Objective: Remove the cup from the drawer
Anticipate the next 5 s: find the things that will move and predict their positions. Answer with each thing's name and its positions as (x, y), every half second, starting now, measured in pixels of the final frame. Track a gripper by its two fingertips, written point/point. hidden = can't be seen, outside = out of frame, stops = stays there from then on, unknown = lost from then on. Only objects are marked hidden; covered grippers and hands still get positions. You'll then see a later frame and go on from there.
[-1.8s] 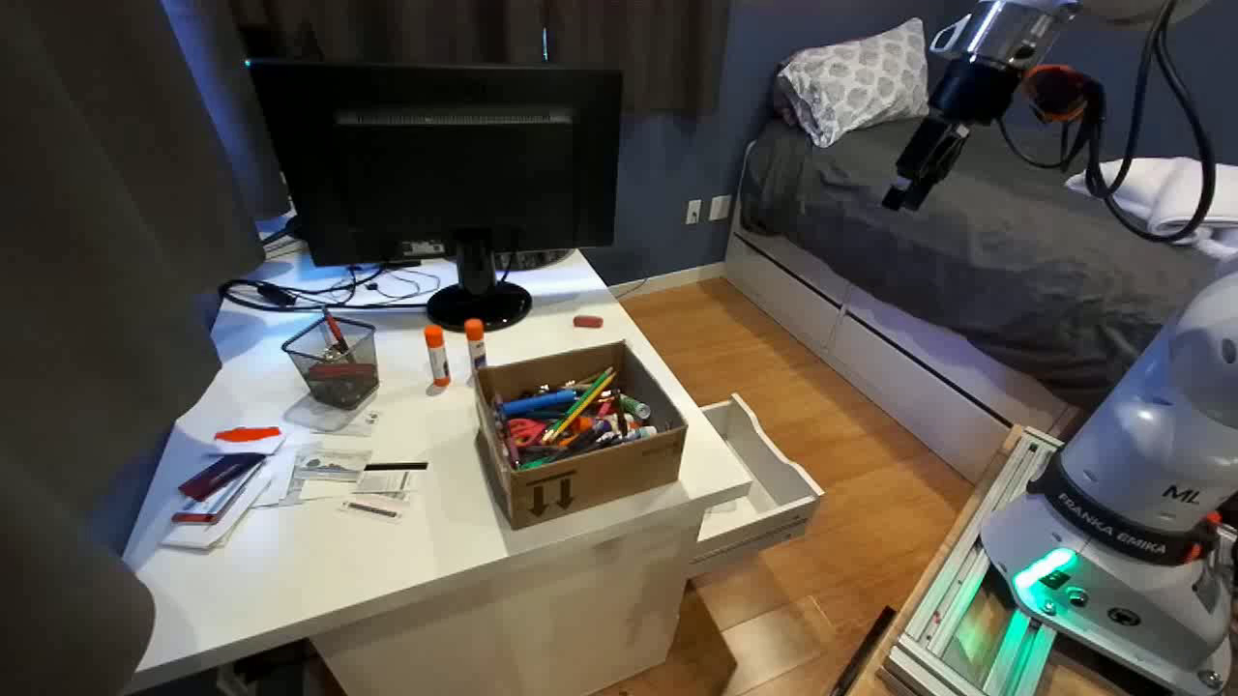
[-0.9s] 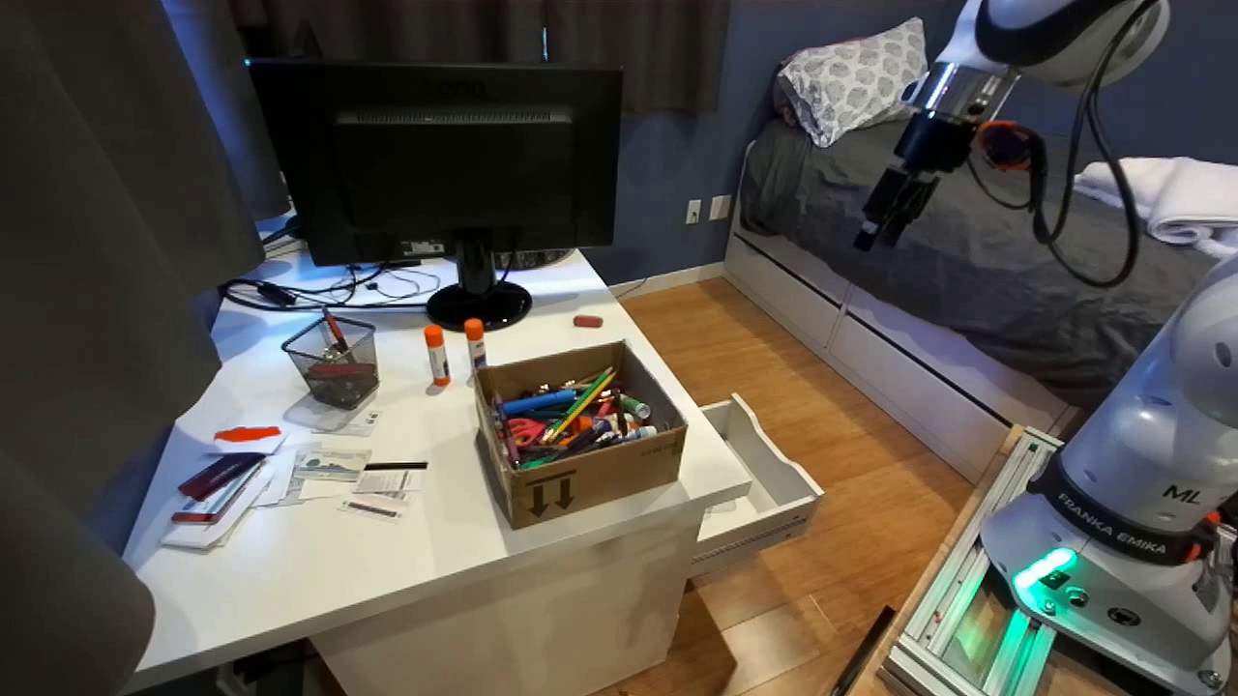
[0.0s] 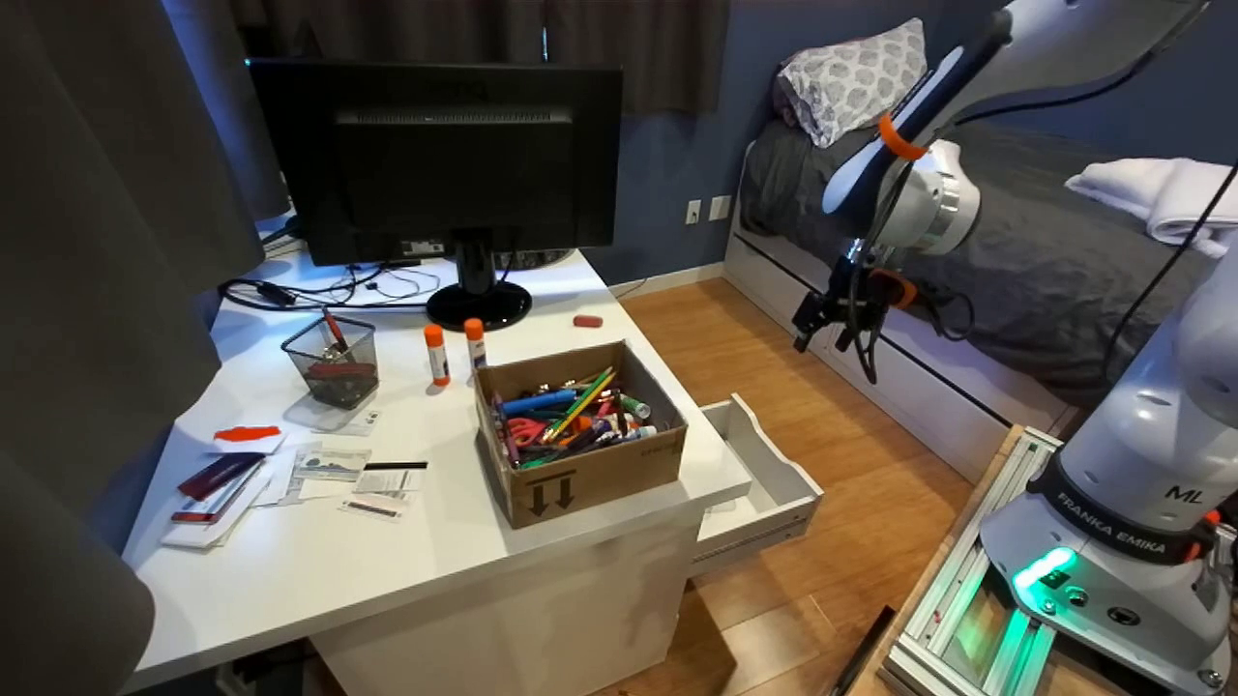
empty black mesh cup: hidden hidden hidden hidden hidden hidden hidden hidden hidden (729, 425) (750, 383)
gripper: (839, 347)/(800, 349) (825, 389)/(788, 391) (823, 385)/(786, 387) (801, 398)/(763, 398) (783, 425)/(744, 424) (770, 439)/(733, 437) (757, 449)/(720, 446) (744, 455)/(720, 454) (731, 452)/(727, 451) (752, 412)/(750, 411) (776, 368)/(774, 368)

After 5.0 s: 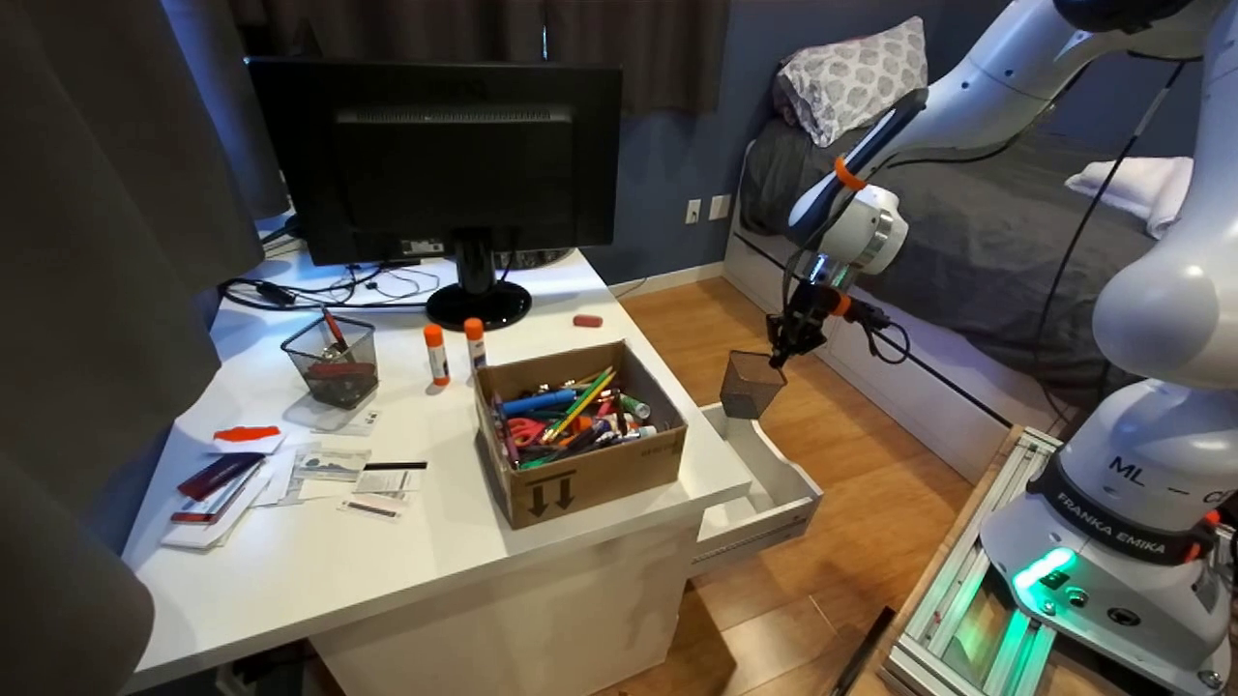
empty black mesh cup: (750, 383) (754, 307) (753, 299) (737, 281) (697, 247) (672, 258) (646, 269) (627, 277) (616, 282) (606, 286) (602, 286)
gripper: (776, 368)/(774, 368) (785, 293)/(783, 291) (787, 290)/(785, 288) (768, 261)/(765, 259) (724, 226)/(721, 225) (704, 246)/(702, 245) (675, 254)/(672, 254) (655, 260)/(652, 258) (645, 263)/(642, 262) (634, 270)/(631, 269) (636, 270)/(622, 265)

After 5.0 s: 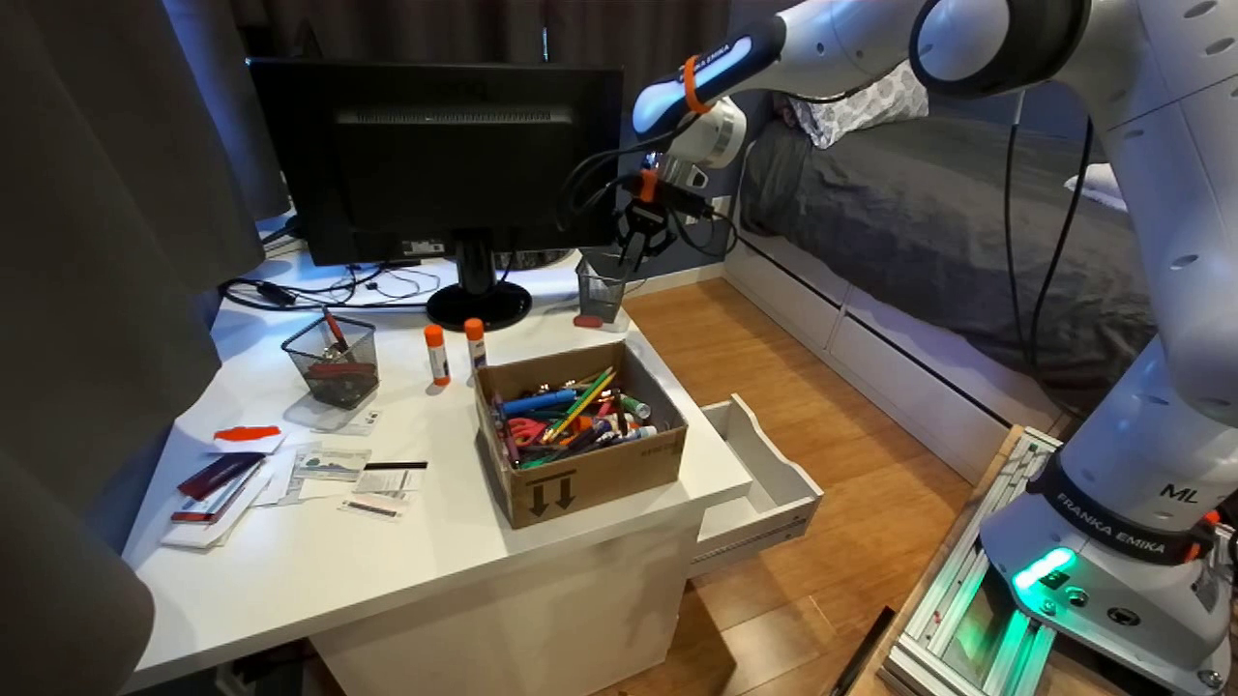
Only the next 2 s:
gripper: (636, 270)/(622, 265) (645, 255)/(610, 244) (698, 250)/(664, 242) (759, 271)/(734, 269) (802, 268)/(779, 279)

